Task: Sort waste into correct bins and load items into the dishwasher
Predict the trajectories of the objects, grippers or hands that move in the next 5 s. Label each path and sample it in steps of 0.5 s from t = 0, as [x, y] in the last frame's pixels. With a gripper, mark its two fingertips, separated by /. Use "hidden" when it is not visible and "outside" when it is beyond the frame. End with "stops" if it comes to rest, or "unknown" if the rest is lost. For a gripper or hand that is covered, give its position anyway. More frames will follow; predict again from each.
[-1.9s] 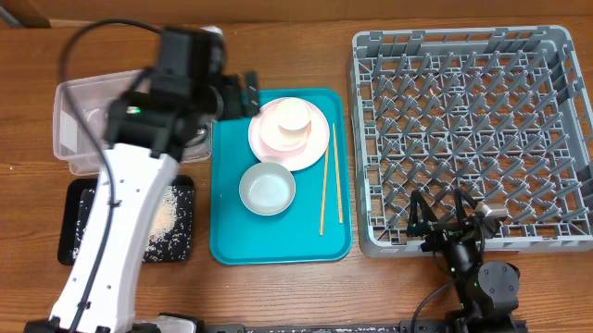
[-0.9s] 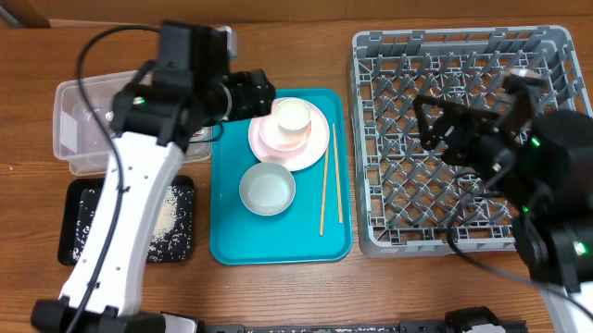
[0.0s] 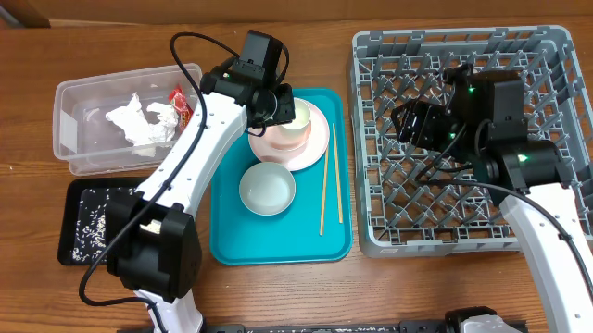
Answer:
white cup: [293, 117] [293, 117] [287, 124] [310, 99] [331, 88] [343, 95] [345, 98] [346, 100] [346, 100] [355, 93] [404, 83]
robot's left gripper: [274, 114]/[287, 111] [275, 122]/[283, 121] [266, 122]/[267, 122] [273, 75]/[273, 75] [322, 87]/[322, 87] [328, 89]/[328, 89] [328, 92]/[328, 92] [330, 95]/[331, 95] [320, 106]/[326, 105] [284, 103]/[306, 102] [251, 103]/[288, 102]
robot's right gripper: [392, 114]/[427, 121] [390, 113]/[426, 120] [387, 113]/[426, 120] [351, 118]/[379, 108] [346, 139]/[359, 114] [348, 133]/[353, 106] [347, 129]/[353, 100] [348, 122]/[353, 99] [348, 118]/[356, 96] [356, 104]/[373, 92] [396, 92]/[424, 93]

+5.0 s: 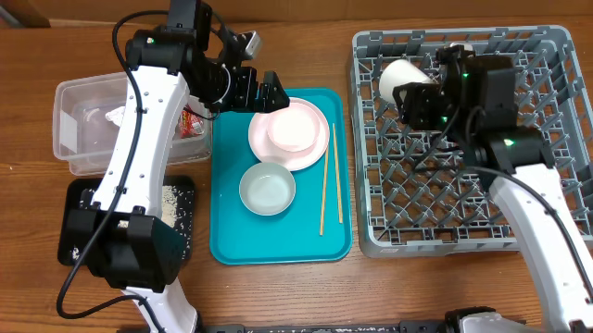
white cup: [404, 83] [401, 108] [396, 115] [394, 117] [390, 120] [386, 121] [382, 125] stops
robot's left gripper: [251, 103]/[288, 102] [247, 103]/[285, 102] [244, 103]/[283, 102] [244, 103]/[282, 102] [244, 100]/[283, 100] [243, 100]/[282, 100] [233, 100]/[275, 99] [227, 102]/[269, 99] stops
robot's right gripper: [396, 92]/[424, 93] [394, 114]/[420, 116] [390, 119]/[416, 122] [390, 119]/[415, 122] [384, 121]/[411, 124] [381, 120]/[412, 124] [392, 124]/[406, 126] [407, 125]/[408, 125] [406, 137]/[406, 137] [396, 126]/[401, 127] [390, 119]/[398, 120]

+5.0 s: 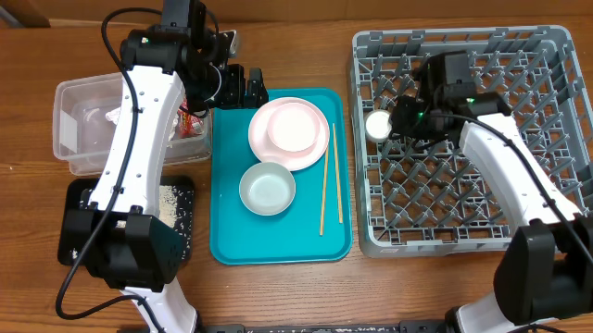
robot's left gripper: [225, 102]/[268, 98] [225, 102]/[268, 98] [225, 101]/[268, 98] [181, 65]/[226, 57] [111, 59]/[157, 40] stops
robot's right gripper: [390, 119]/[398, 120] [389, 117]/[389, 117] [387, 106]/[393, 106] [382, 115]/[394, 116] [306, 177]/[320, 172] [238, 213]/[255, 199] [223, 208]/[260, 179] [241, 189]/[248, 184] [258, 194]/[260, 193] [286, 181]/[288, 181] [289, 187]/[290, 186]

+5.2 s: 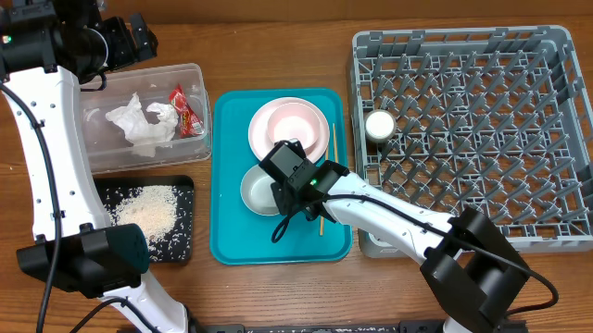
grey bowl: [268, 190] [284, 192] [284, 192] hidden hidden hidden hidden hidden [412, 56] [423, 75] [433, 80]
robot's right gripper: [293, 192]/[294, 191] [310, 188]/[310, 188] [284, 191]/[291, 189] [265, 203]/[278, 197] [257, 213]/[270, 203] [264, 217]/[266, 215] [258, 209]/[258, 209] [327, 85]/[327, 85] [419, 54]/[419, 54] [428, 68]/[428, 69] [439, 73]/[440, 74]

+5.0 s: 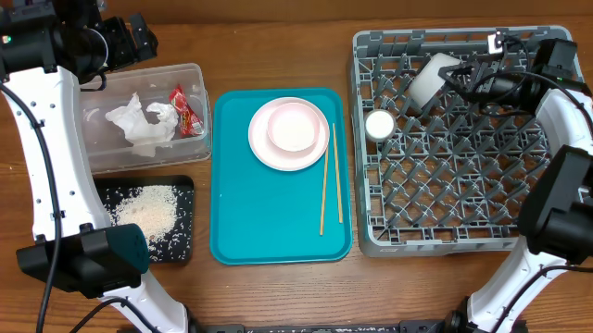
grey bowl: [433, 80] [437, 103] [443, 104] [442, 105] [441, 105] [441, 105] [441, 105] [441, 110] stops
robot's right gripper: [439, 73]/[440, 74] [466, 82]/[468, 89] [490, 75]/[494, 78] [433, 90]/[435, 91] [446, 104]/[449, 105] [444, 94]/[446, 94] [441, 93]/[442, 93] [476, 109]/[479, 110] [400, 94]/[410, 96] [354, 104]/[367, 101] [353, 140]/[367, 137]

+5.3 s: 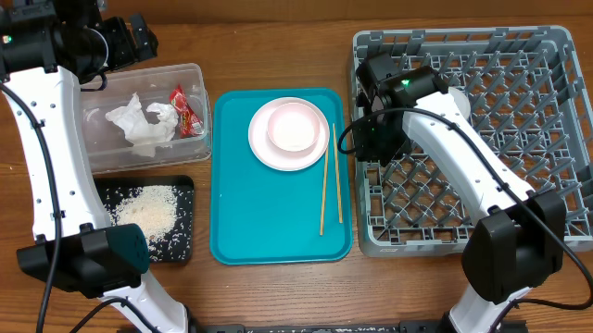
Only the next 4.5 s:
robot's right gripper: [359, 157]/[374, 156] [356, 175]/[370, 175] [360, 175]/[367, 175] [361, 176]/[365, 175] [357, 179]/[363, 178] [347, 170]/[368, 166] [297, 130]/[341, 126] [275, 112]/[292, 108] [263, 134]/[284, 127] [272, 136]/[281, 133]

